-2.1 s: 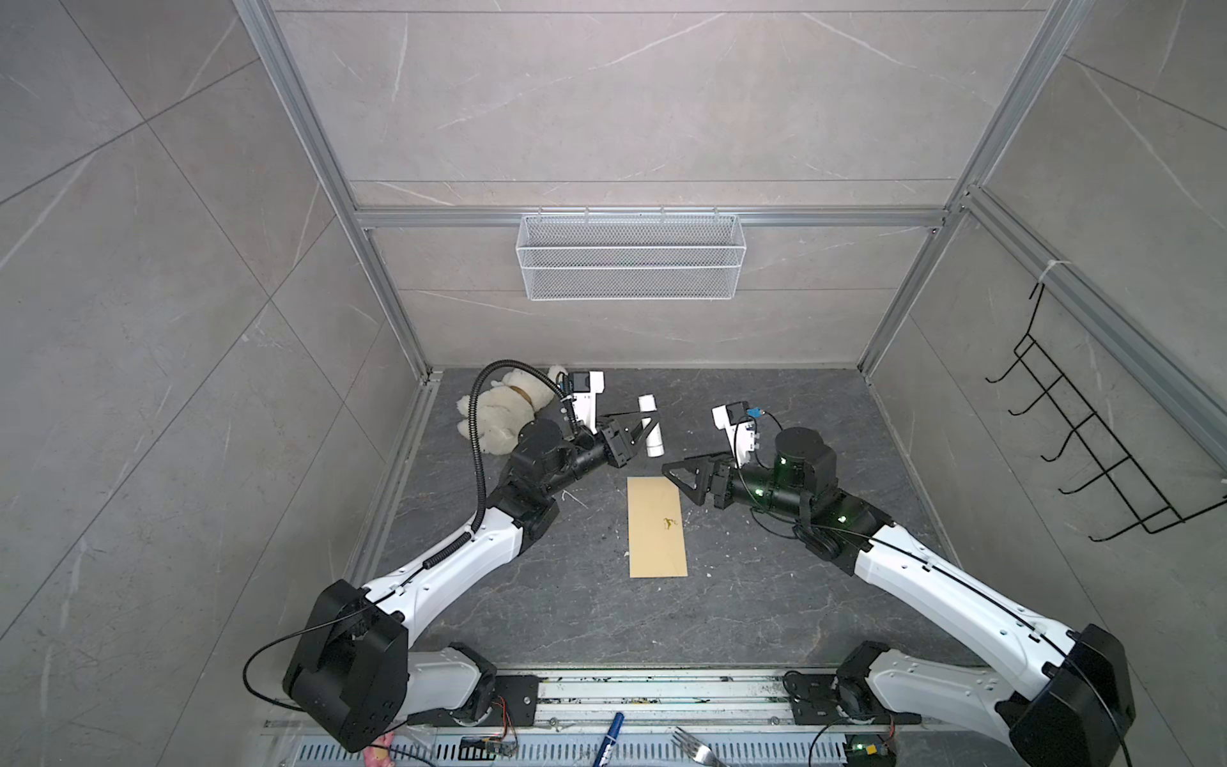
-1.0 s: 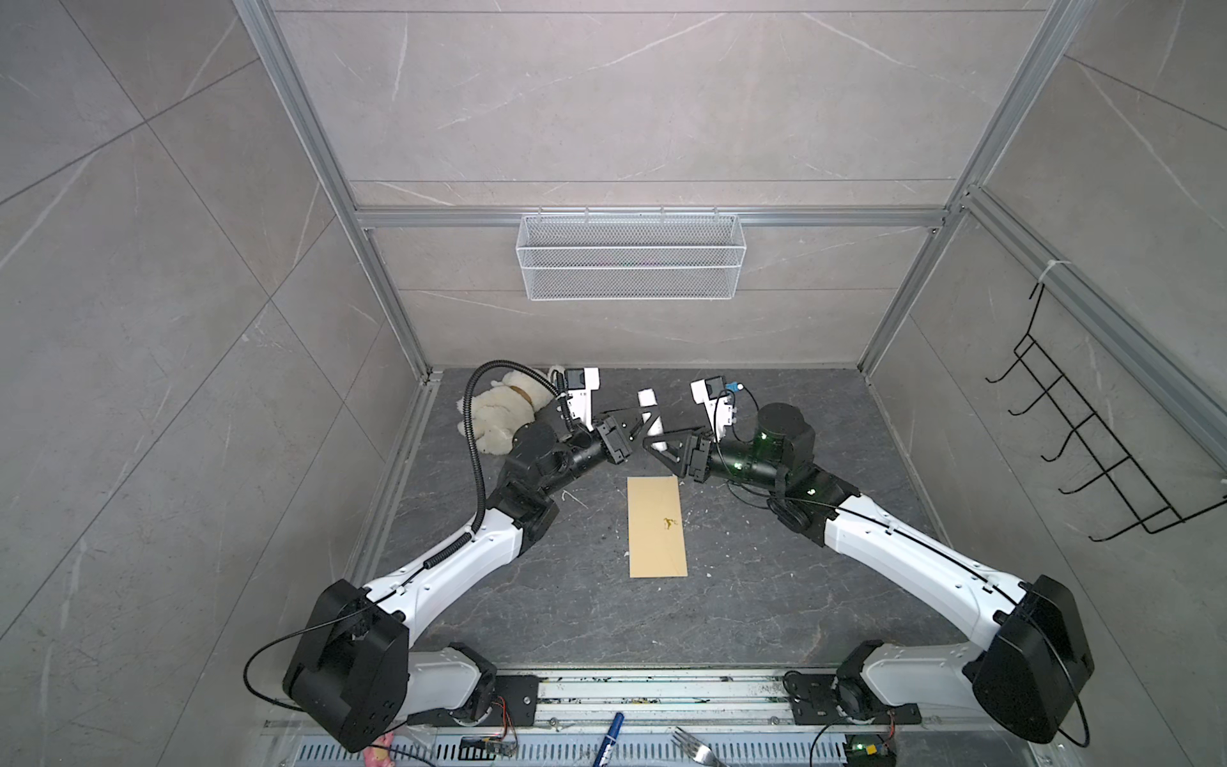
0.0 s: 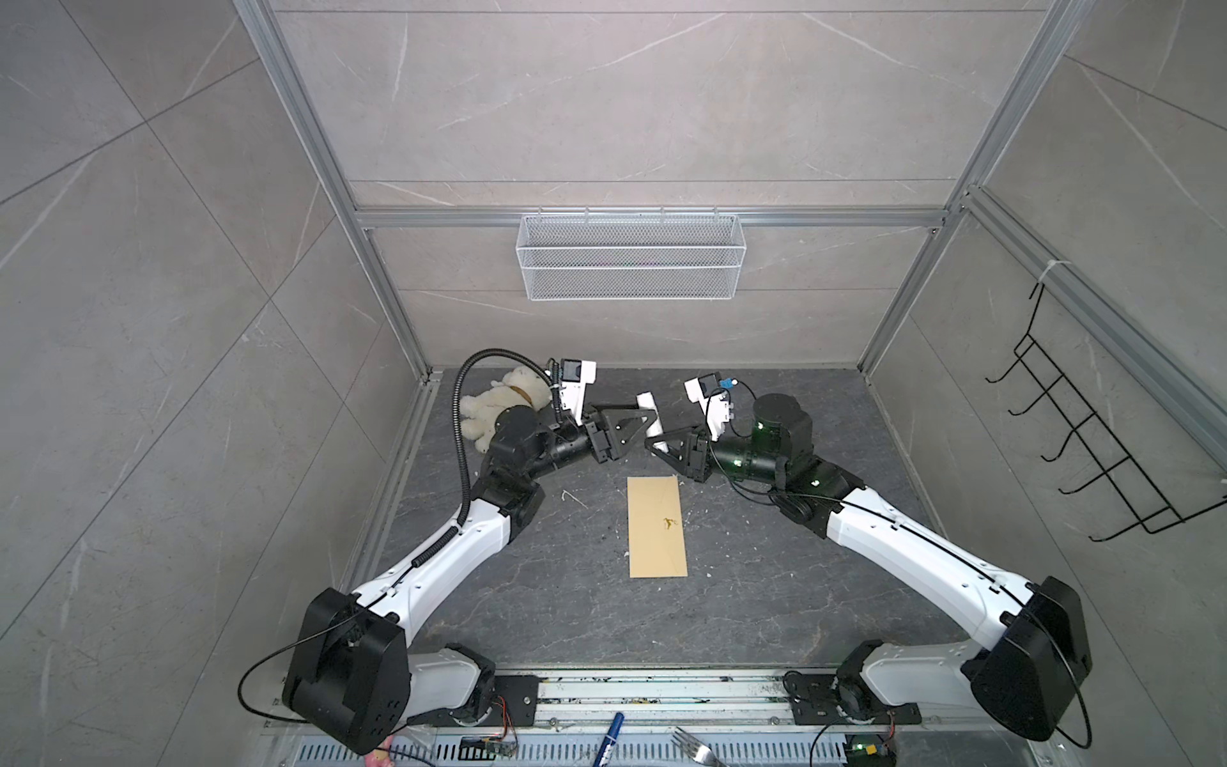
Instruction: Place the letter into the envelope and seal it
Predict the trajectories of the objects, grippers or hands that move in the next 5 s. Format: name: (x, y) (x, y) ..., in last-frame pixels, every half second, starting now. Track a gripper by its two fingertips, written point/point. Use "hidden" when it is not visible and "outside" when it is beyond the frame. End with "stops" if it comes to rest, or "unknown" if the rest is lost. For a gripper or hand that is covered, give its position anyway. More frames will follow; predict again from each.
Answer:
robot's right gripper: (646, 443)/(651, 440) (647, 453)/(650, 448) (646, 445)/(649, 440) (644, 444)/(647, 439) (641, 446)/(644, 440) (646, 448)/(655, 437) (645, 448)/(652, 441) (648, 447)/(653, 443) (646, 446)/(656, 441) (639, 432)/(650, 427) (640, 445)/(678, 424)

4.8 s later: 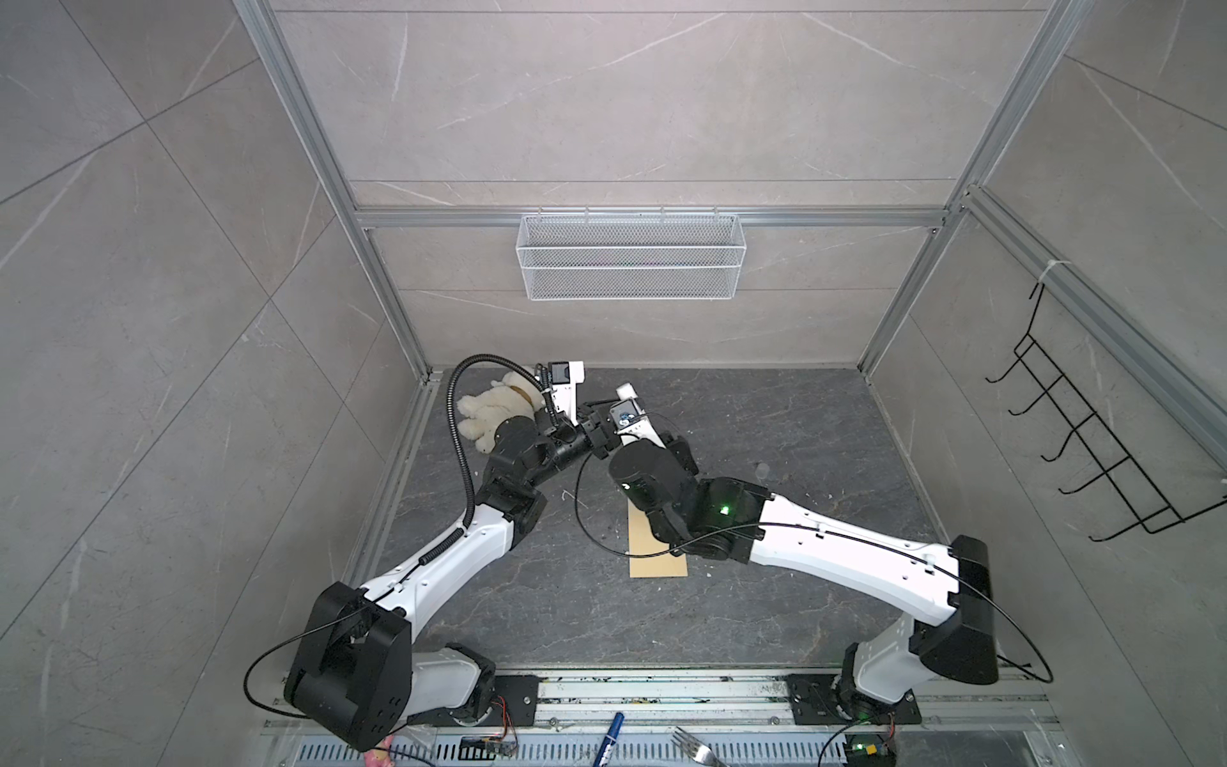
robot's right gripper: (635, 437)/(655, 428) (653, 448)/(679, 429) (639, 454)/(648, 445) (642, 451)/(647, 446) (641, 443)/(653, 437) (640, 422)/(652, 417) (639, 434)/(663, 422) (662, 444)/(706, 426) (667, 442)/(688, 431) (670, 448)/(688, 435) (672, 459)/(682, 442)

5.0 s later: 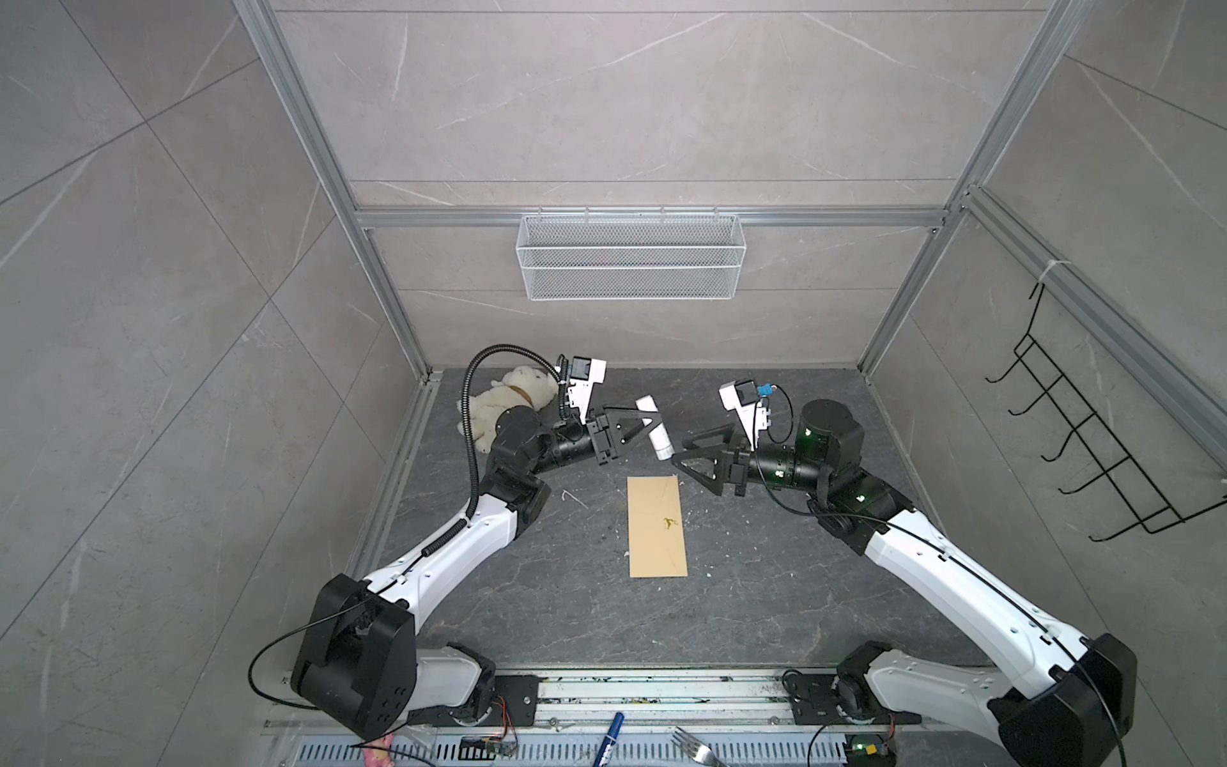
robot's right gripper: (672, 459)/(682, 442) (659, 457)/(667, 446) (655, 452)/(659, 446) (654, 451)/(661, 446) (647, 436)/(660, 430) (647, 433)/(659, 427) (662, 448)/(696, 423) (653, 455)/(664, 441) (652, 449)/(657, 443) (647, 447)/(659, 441) (646, 428)/(658, 422)

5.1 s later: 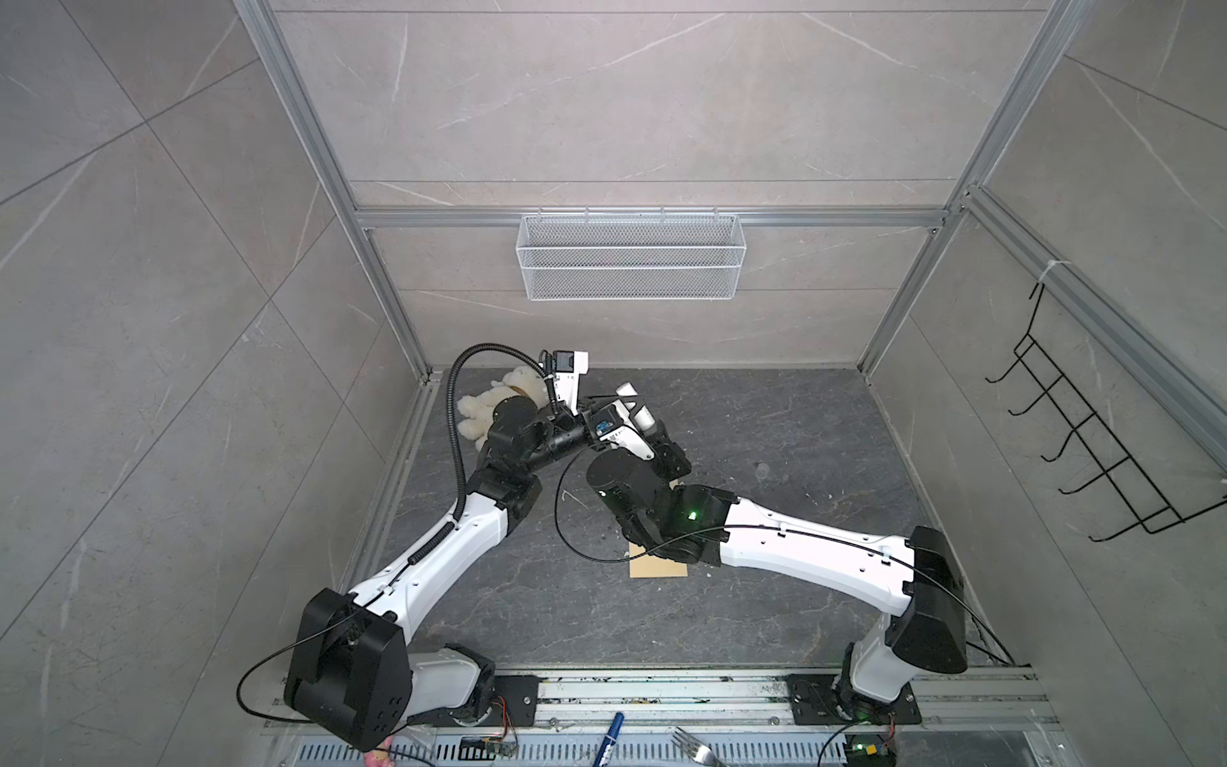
robot's right gripper: (646, 428)/(658, 422) (664, 438)/(707, 413) (656, 455)/(668, 442) (655, 450)/(659, 446) (647, 449)/(659, 443) (645, 427)/(657, 422) (646, 445)/(689, 419) (650, 459)/(665, 447) (652, 455)/(658, 450) (648, 445)/(661, 438) (643, 454)/(678, 431)

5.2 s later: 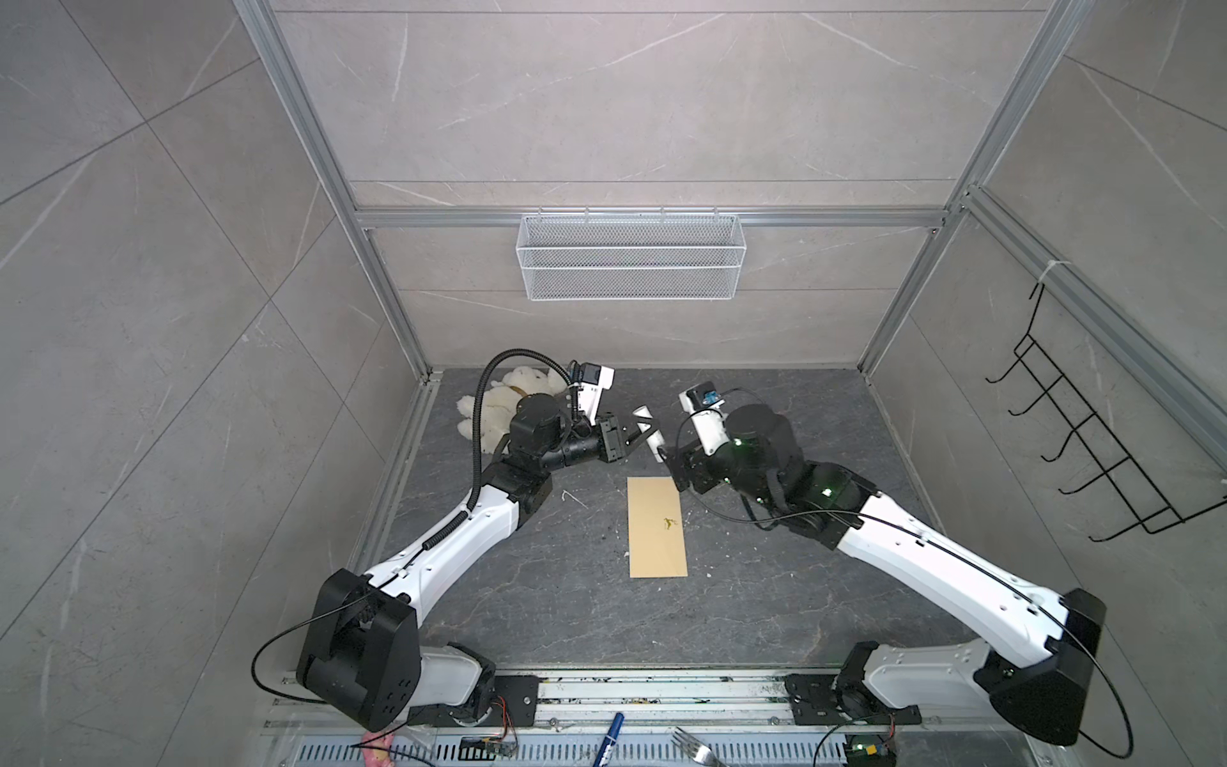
robot's left gripper: (651, 424)/(657, 424) (658, 425)/(662, 427) (660, 426)/(663, 429) (659, 422)/(663, 425) (660, 415)/(667, 424) (662, 411)/(666, 416) (664, 411)/(667, 416) (664, 413)/(667, 416) (656, 431)/(661, 437) (652, 443)/(657, 452) (651, 446)/(656, 455)
robot's right gripper: (658, 451)/(700, 426) (656, 468)/(679, 447) (656, 460)/(666, 451) (655, 455)/(661, 449) (657, 441)/(664, 437) (653, 439)/(658, 434) (651, 438)/(656, 434) (650, 439)/(657, 434) (683, 436)/(716, 421) (725, 425)/(770, 426) (747, 448)/(784, 452)

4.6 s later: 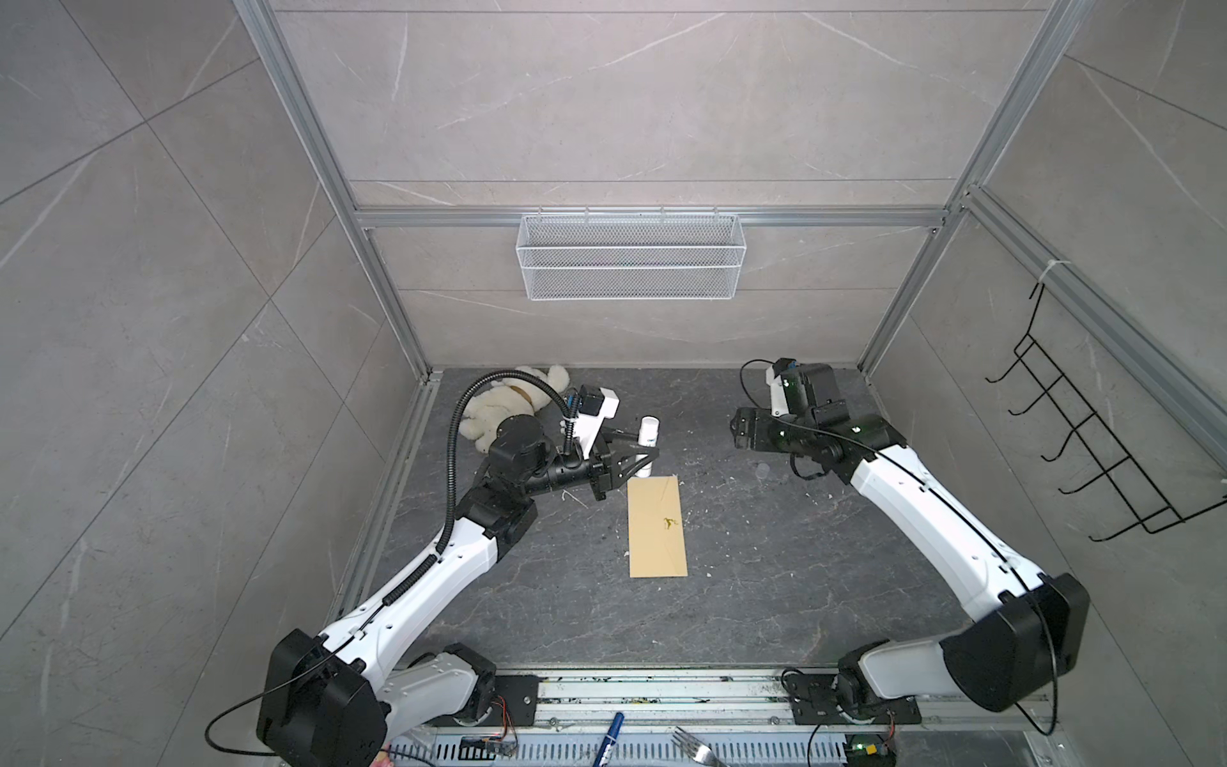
clear glue cap: (763, 472) (763, 472) (763, 472) (763, 472) (763, 472) (763, 472) (762, 468) (761, 446) (733, 416) (702, 424) (673, 444)
robot's left gripper: (652, 444)/(657, 452) (651, 446)/(656, 455) (651, 447)/(656, 456) (652, 448)/(657, 457) (652, 449)/(657, 457) (652, 449)/(657, 458) (653, 449)/(658, 458) (652, 451)/(657, 460) (652, 458)/(657, 467) (654, 466)/(659, 476) (655, 469)/(659, 479)
robot's right gripper: (732, 426)/(776, 429) (747, 450)/(783, 454) (752, 460)/(780, 461) (755, 467)/(777, 467) (756, 470)/(773, 470) (757, 471)/(770, 471) (758, 470)/(769, 470) (760, 446)/(772, 447) (740, 406)/(749, 406) (688, 428)/(695, 424) (672, 447)/(679, 442)

